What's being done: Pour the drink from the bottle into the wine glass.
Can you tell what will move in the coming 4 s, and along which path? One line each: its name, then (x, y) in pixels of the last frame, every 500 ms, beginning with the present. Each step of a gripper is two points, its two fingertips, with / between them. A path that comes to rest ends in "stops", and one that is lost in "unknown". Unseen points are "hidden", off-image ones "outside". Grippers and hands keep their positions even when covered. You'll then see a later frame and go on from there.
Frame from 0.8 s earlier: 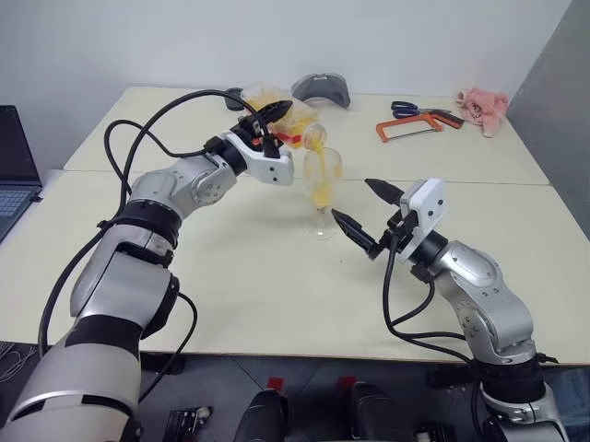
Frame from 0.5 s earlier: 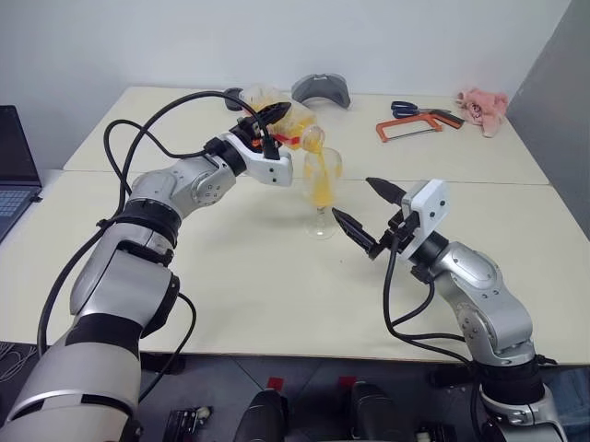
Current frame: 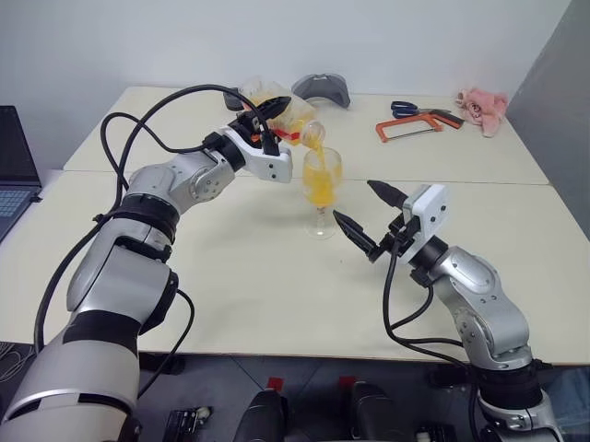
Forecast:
clear plastic juice bottle with red stripe: (279, 110) (279, 110) (279, 109) (278, 109) (285, 117) (226, 143) (216, 159) (206, 175) (190, 189)
left gripper: (291, 98)/(275, 126) (292, 96)/(275, 124) (291, 95)/(275, 124) (291, 95)/(275, 123) (290, 102)/(280, 130) (204, 135)/(241, 141) (198, 162)/(235, 169) (192, 189)/(229, 196) (184, 223)/(223, 230)
right gripper: (367, 181)/(333, 210) (368, 184)/(335, 213) (378, 191)/(348, 223) (376, 196)/(350, 230) (370, 196)/(342, 229) (343, 203)/(317, 241) (341, 211)/(315, 248) (338, 220)/(313, 256) (354, 225)/(324, 253)

